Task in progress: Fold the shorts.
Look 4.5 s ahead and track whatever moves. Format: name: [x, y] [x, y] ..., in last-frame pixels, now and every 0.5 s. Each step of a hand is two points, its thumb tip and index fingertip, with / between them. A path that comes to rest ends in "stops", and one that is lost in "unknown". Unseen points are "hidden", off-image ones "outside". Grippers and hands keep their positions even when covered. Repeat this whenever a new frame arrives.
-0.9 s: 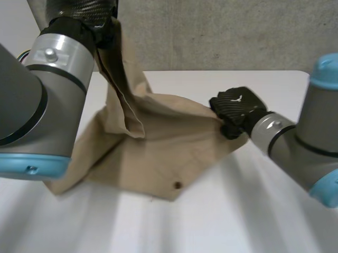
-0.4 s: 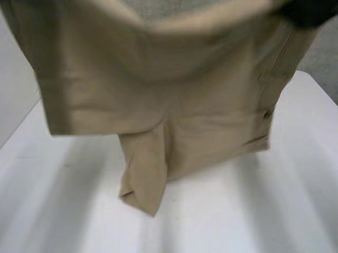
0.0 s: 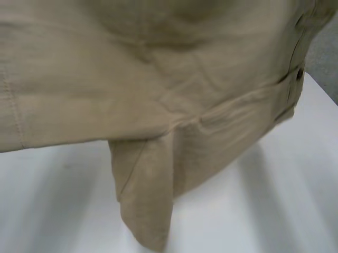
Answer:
khaki shorts: [156, 84] [175, 134] [178, 148] [178, 148] [178, 148] [177, 147] stops
left robot hand: outside [101, 56]/[102, 38] [111, 62]/[110, 16] [131, 179]/[137, 144] [133, 218]/[142, 183] [124, 210]/[132, 171] [122, 200]/[127, 163] [125, 205]/[138, 166] [121, 212]/[134, 180] [118, 202]/[127, 181]
right robot hand: outside [229, 62]/[221, 46] [228, 78]/[220, 45] [249, 158]/[236, 133] [252, 178]/[240, 158] [249, 167]/[243, 154] stops

